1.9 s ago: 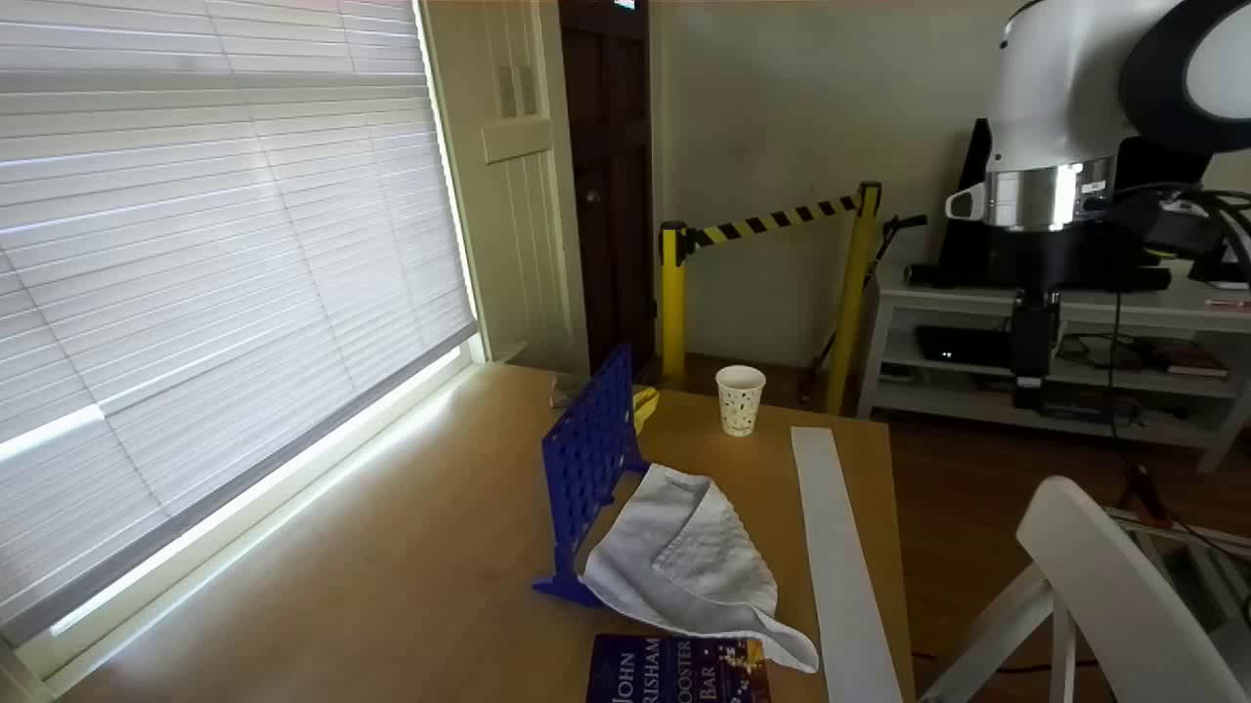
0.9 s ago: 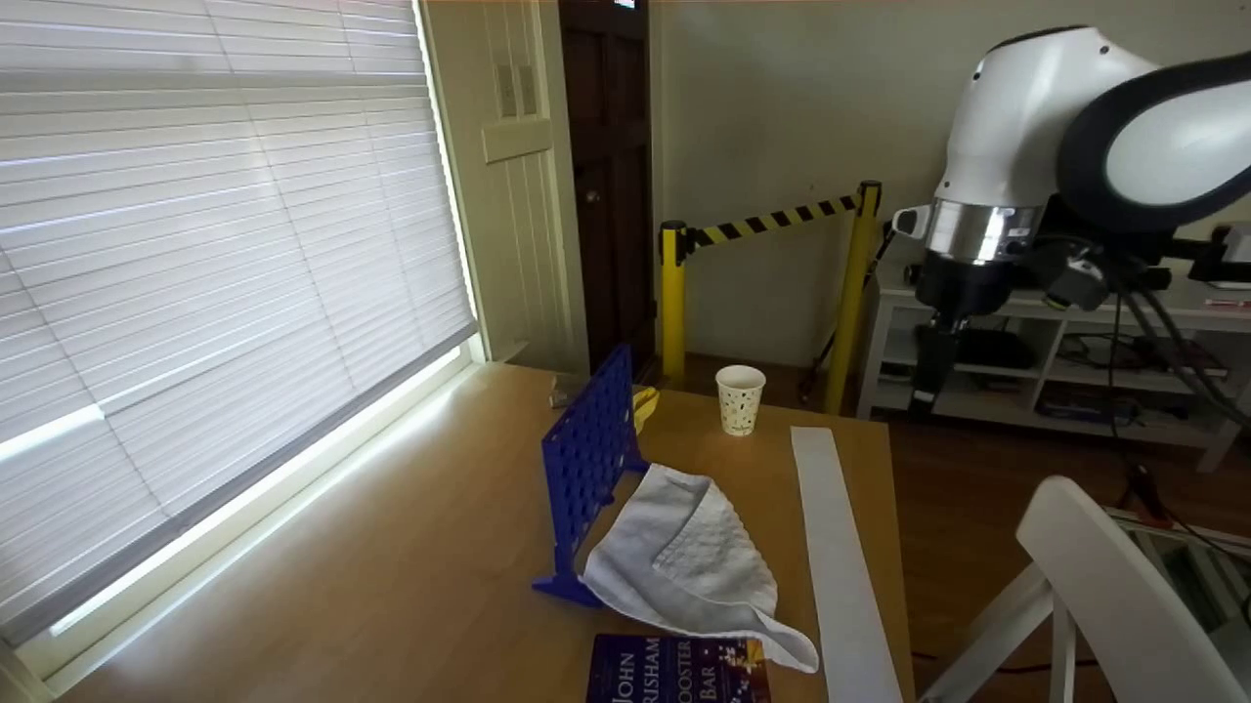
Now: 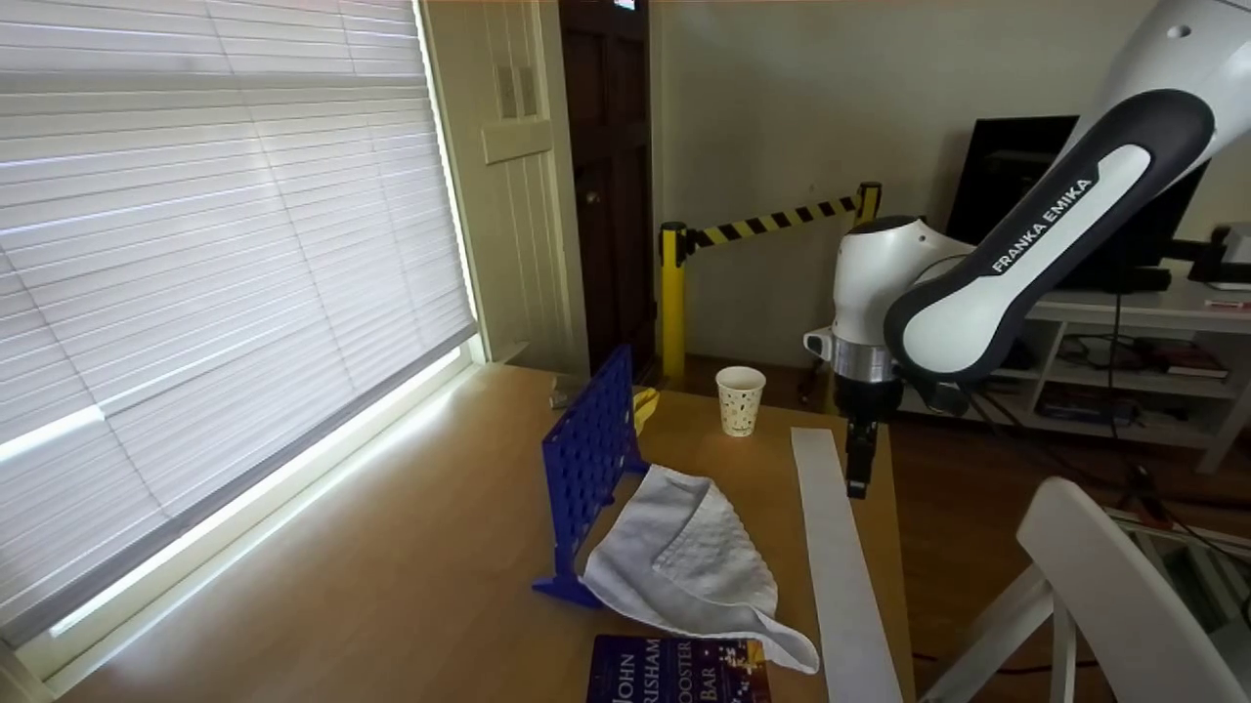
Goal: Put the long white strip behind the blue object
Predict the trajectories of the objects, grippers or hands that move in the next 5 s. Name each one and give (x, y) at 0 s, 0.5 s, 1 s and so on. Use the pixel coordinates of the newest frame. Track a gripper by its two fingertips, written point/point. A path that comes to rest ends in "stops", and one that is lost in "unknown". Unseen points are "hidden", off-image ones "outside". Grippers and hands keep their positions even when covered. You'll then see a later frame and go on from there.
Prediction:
long white strip: (841, 572) (841, 572) (841, 572) (842, 574) (839, 574) (806, 572) (743, 509) (659, 355) (565, 221) (473, 195) (429, 240)
gripper: (860, 455)/(857, 494) (858, 462)/(867, 499) (835, 477)/(843, 516) (828, 494)/(834, 528) (822, 502)/(825, 518) (792, 493)/(792, 494) (755, 426)/(755, 426) (718, 266)/(718, 266) (687, 118)/(687, 118) (593, 119)/(593, 119) (544, 202)/(544, 202)

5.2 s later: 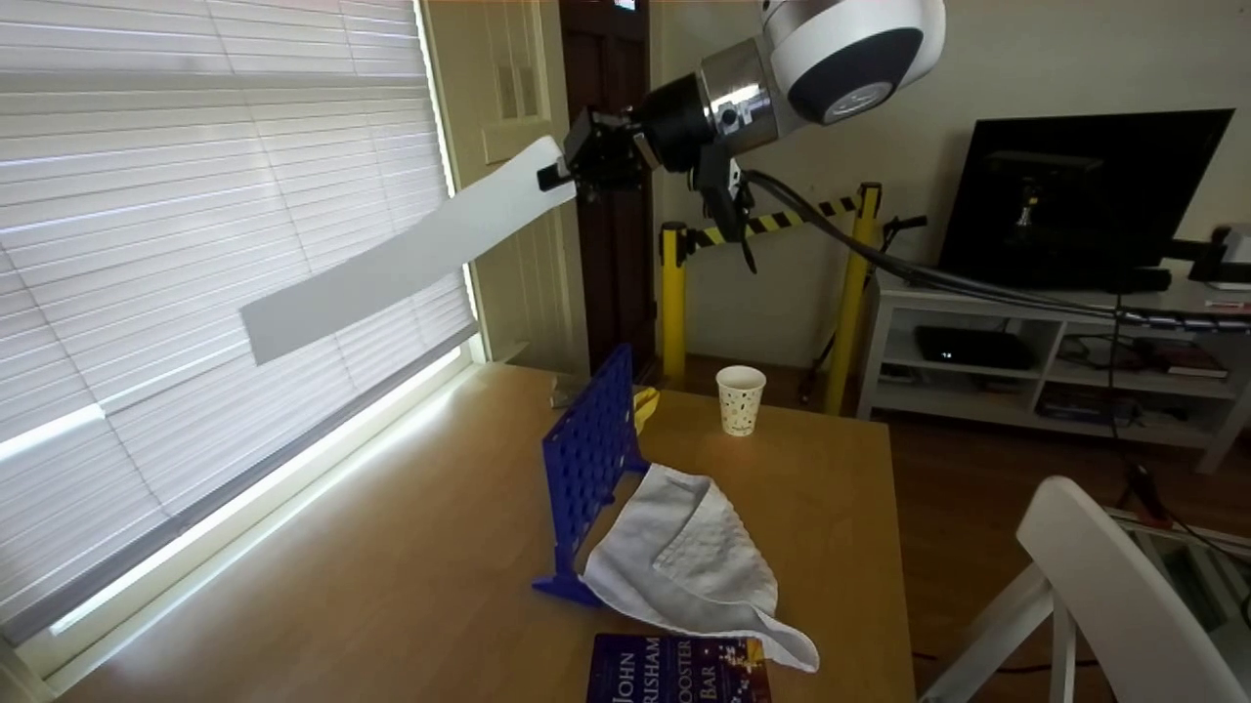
long white strip: (426, 250) (485, 228) (509, 273) (522, 320) (534, 367) (548, 439) (551, 453) stops
gripper: (544, 186)/(544, 185) (544, 196)/(544, 196) (545, 246)/(544, 246) (564, 309)/(563, 309) (571, 334)/(570, 334) (581, 343)/(564, 354) (570, 347)/(532, 372) (581, 302)/(531, 302) (649, 294)/(605, 284) (705, 232)/(665, 228) (772, 189)/(739, 202)

